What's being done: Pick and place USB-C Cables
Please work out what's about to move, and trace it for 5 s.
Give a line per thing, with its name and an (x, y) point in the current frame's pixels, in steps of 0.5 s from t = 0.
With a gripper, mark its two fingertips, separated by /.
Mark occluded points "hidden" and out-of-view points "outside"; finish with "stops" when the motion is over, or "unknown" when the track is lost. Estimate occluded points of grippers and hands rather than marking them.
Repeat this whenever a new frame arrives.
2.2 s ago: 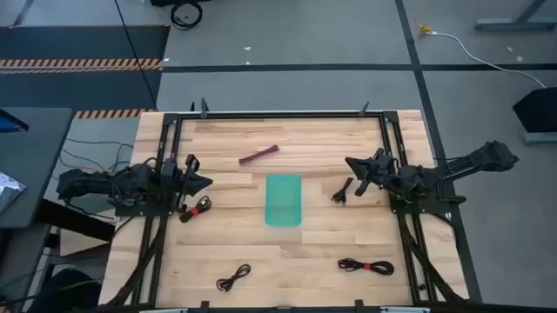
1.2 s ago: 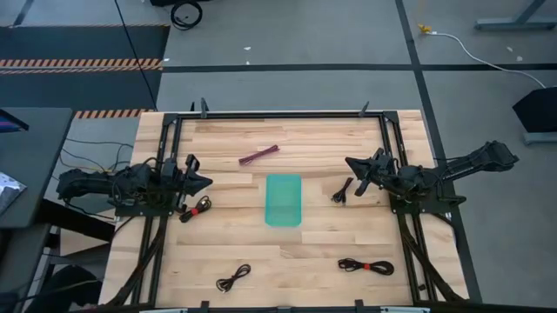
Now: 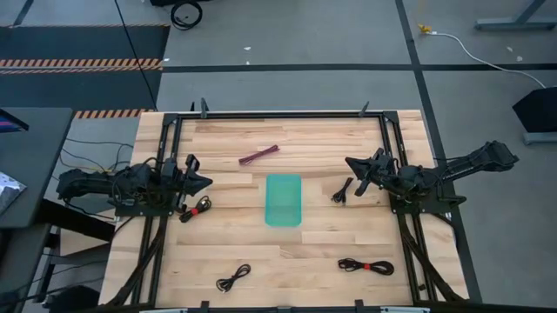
robot's left gripper: (212, 182)/(212, 182) (212, 182)/(212, 182) (212, 182)/(212, 182) (212, 182)/(212, 182) (212, 182)/(212, 182) (211, 178)/(211, 178) (211, 178)/(211, 178) (205, 151)/(206, 154) (217, 139)/(223, 149) (221, 145)/(226, 154) (220, 147)/(225, 155)
robot's right gripper: (345, 158)/(345, 158) (345, 158)/(345, 158) (345, 158)/(345, 158) (345, 158)/(345, 158) (345, 158)/(345, 158) (345, 158)/(345, 158) (345, 158)/(346, 157) (357, 140)/(358, 139) (336, 148)/(342, 139) (343, 187)/(343, 178) (345, 196)/(344, 187)

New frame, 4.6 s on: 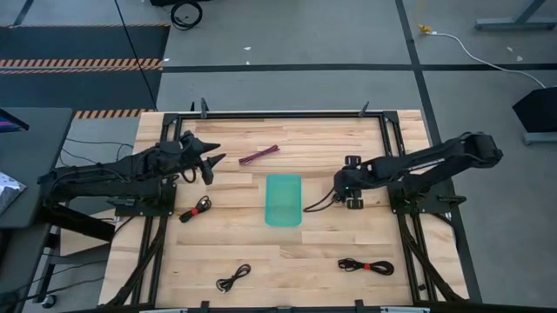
small black coiled cable: (342, 191) (342, 191) (341, 191) (316, 189) (298, 198) (289, 205) stops
robot's left gripper: (221, 146)/(226, 154) (220, 147)/(225, 155) (221, 146)/(226, 155) (221, 146)/(226, 154) (221, 146)/(226, 154) (221, 146)/(226, 154) (221, 146)/(226, 154) (221, 146)/(226, 154) (221, 146)/(226, 155) (222, 140)/(227, 150) (222, 134)/(227, 143)
robot's right gripper: (343, 189)/(343, 180) (345, 195)/(344, 186) (341, 191)/(341, 189) (322, 188)/(322, 188) (300, 201)/(300, 201) (290, 199)/(290, 199) (291, 202)/(290, 201) (290, 196)/(287, 190) (308, 207)/(308, 199) (337, 246)/(338, 239) (352, 264)/(353, 256)

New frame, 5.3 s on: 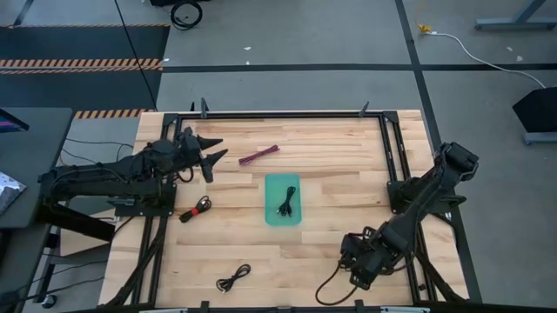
black cable with red strap: (366, 266) (366, 266) (365, 263) (328, 242) (300, 224) (293, 214) (285, 204) stops
robot's left gripper: (224, 141)/(228, 151) (228, 158)/(231, 168) (230, 176)/(231, 185) stops
robot's right gripper: (355, 269)/(358, 261) (363, 274)/(365, 261) (363, 263)/(363, 261) (328, 243)/(328, 240) (278, 207)/(279, 203) (281, 197)/(282, 195) (278, 197)/(280, 195) (279, 203)/(281, 200) (277, 204)/(282, 197) (264, 202)/(267, 194) (265, 198)/(268, 189)

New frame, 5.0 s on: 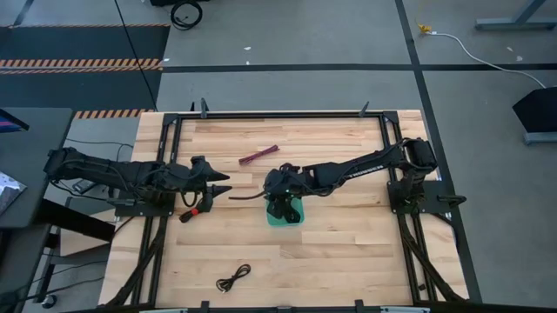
robot's right gripper: (265, 198)/(268, 189) (276, 186)/(281, 178) (258, 185)/(262, 175) (263, 182)/(265, 173) (264, 169)/(266, 159) (261, 155)/(262, 146) (261, 149)/(262, 140) (258, 165)/(257, 156) (264, 171)/(263, 163) (262, 163)/(262, 155) (262, 168)/(261, 160)

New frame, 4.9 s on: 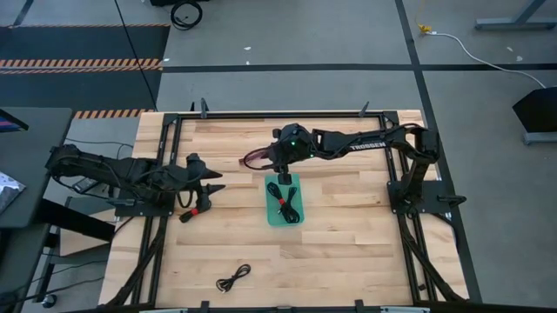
robot's left gripper: (223, 176)/(226, 186) (223, 176)/(226, 186) (223, 176)/(225, 186) (220, 160)/(224, 170) (223, 158)/(228, 167) (226, 172)/(229, 182) (222, 163)/(227, 171) (223, 162)/(229, 169) (232, 153)/(237, 161) (218, 153)/(225, 159) (229, 150)/(236, 158)
robot's right gripper: (262, 167)/(261, 159) (263, 165)/(263, 158) (255, 154)/(255, 147) (253, 158)/(253, 150) (263, 160)/(263, 153) (260, 164)/(260, 157) (256, 162)/(256, 155) (257, 166)/(255, 159) (259, 170)/(257, 163) (258, 164)/(256, 157) (263, 163)/(262, 156)

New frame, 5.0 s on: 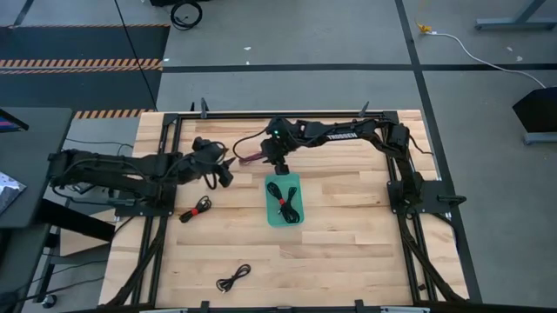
robot's left gripper: (229, 150)/(236, 158) (231, 151)/(237, 159) (234, 155)/(239, 164) (237, 154)/(242, 163) (237, 154)/(242, 163) (237, 154)/(242, 163) (237, 154)/(242, 163) (237, 153)/(242, 162) (235, 149)/(241, 158) (238, 145)/(244, 152) (241, 148)/(246, 154)
robot's right gripper: (263, 163)/(262, 156) (266, 164)/(265, 157) (268, 167)/(266, 160) (266, 168)/(264, 161) (268, 168)/(267, 161) (271, 165)/(269, 159) (269, 172)/(267, 166) (268, 171)/(266, 166) (263, 170)/(261, 163) (291, 152)/(291, 144) (296, 151)/(296, 143)

